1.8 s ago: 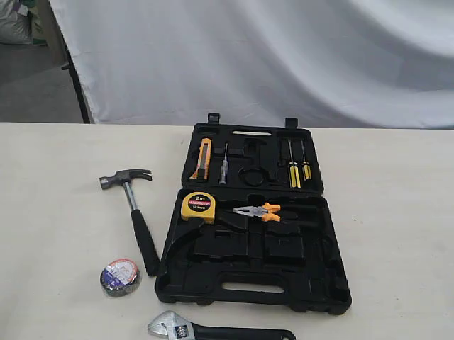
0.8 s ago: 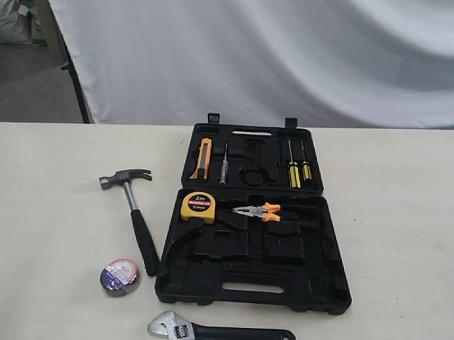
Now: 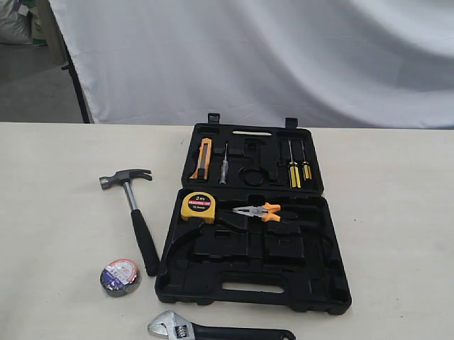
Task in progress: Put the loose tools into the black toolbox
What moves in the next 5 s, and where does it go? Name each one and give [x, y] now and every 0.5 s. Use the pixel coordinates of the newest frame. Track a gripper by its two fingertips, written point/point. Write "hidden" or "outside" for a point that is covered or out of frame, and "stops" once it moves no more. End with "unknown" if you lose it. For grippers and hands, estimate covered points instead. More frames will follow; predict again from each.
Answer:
claw hammer with black handle: [135, 217] [135, 217] [135, 217] [135, 217] [135, 217] [135, 217] [135, 217] [135, 217] [133, 219] [122, 226] [110, 208]
black toolbox: [253, 222] [253, 222] [253, 222] [253, 222] [253, 222] [253, 222] [253, 222] [253, 222] [254, 222] [258, 221] [264, 220]
robot's right gripper: outside outside [235, 93]/[235, 93] [168, 156]/[168, 156] [213, 155]/[213, 155] [189, 176]/[189, 176] [171, 188]/[205, 164] [128, 158]/[166, 138] [120, 204]/[154, 186] [102, 211]/[112, 204] [76, 195]/[85, 190]

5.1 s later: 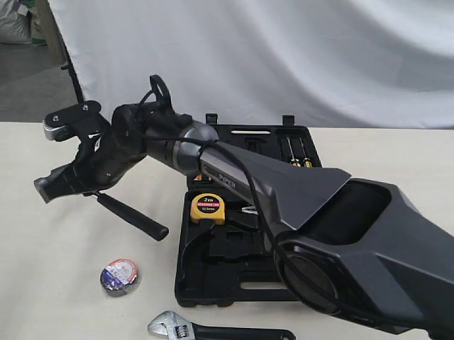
claw hammer with black handle: [107, 203] [120, 178] [177, 201] [235, 225] [270, 240] [270, 242] [270, 244] [268, 248] [264, 256] [262, 259] [262, 262]
robot's right gripper: [72, 187]/[82, 182] [84, 171]/[93, 165] [111, 158]/[120, 154] [198, 175]/[204, 166] [225, 261]/[225, 250] [226, 263]/[226, 252] [226, 260]/[226, 248] [224, 259]/[224, 248] [220, 255]/[226, 218] [228, 217]/[228, 216] [233, 258]/[233, 258]

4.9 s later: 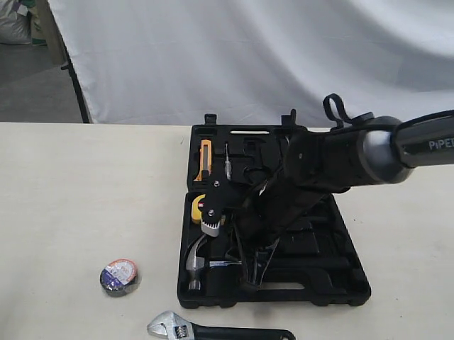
roll of electrical tape: [120, 277] [120, 277] [120, 277] [120, 277] [120, 277] hidden [120, 278] [119, 280] [180, 197] [240, 140] [256, 157]
robot's right gripper: [235, 265]/[235, 265] [203, 220]/[203, 220] [148, 220]/[148, 220] [96, 247]/[120, 224] [73, 299]/[114, 254] [99, 307]/[135, 265] [103, 309]/[137, 265] [110, 301]/[133, 270] [126, 206]/[149, 177] [239, 150]/[262, 139] [247, 174]/[270, 166]

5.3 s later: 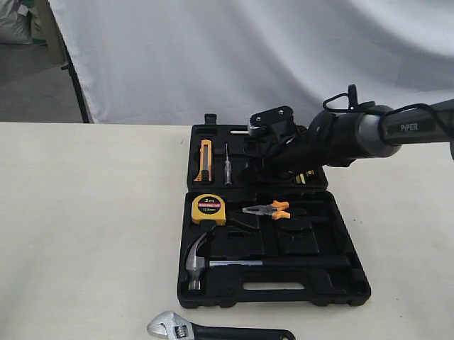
robot's right gripper: [248, 178]/[271, 169] [247, 176]/[275, 166] [245, 161]/[282, 149] [265, 174]/[265, 174] [245, 169]/[246, 169] [243, 160]/[243, 160] [246, 159]/[246, 159] [245, 162]/[245, 162] [226, 130]/[226, 130] [263, 156]/[263, 156] [277, 280]/[305, 266]

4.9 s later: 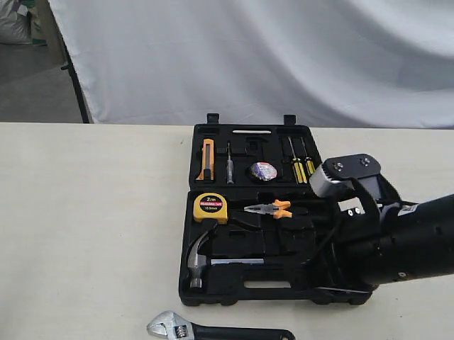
robot's right gripper: [290, 267]/[300, 263] [213, 324]/[244, 283] [209, 313]/[241, 273] [212, 314]/[243, 275] outside/[199, 304] outside/[192, 316] outside/[197, 324] outside/[201, 320] outside/[199, 301] outside/[206, 315] outside

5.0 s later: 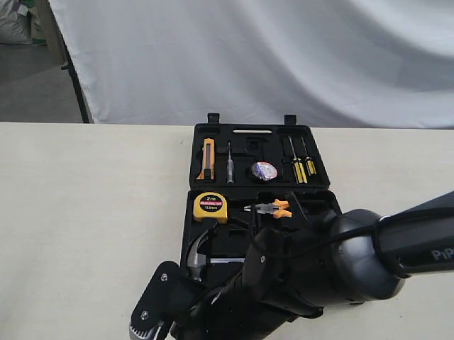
robot's right gripper: outside outside outside outside outside outside outside outside outside/[164, 334] outside outside

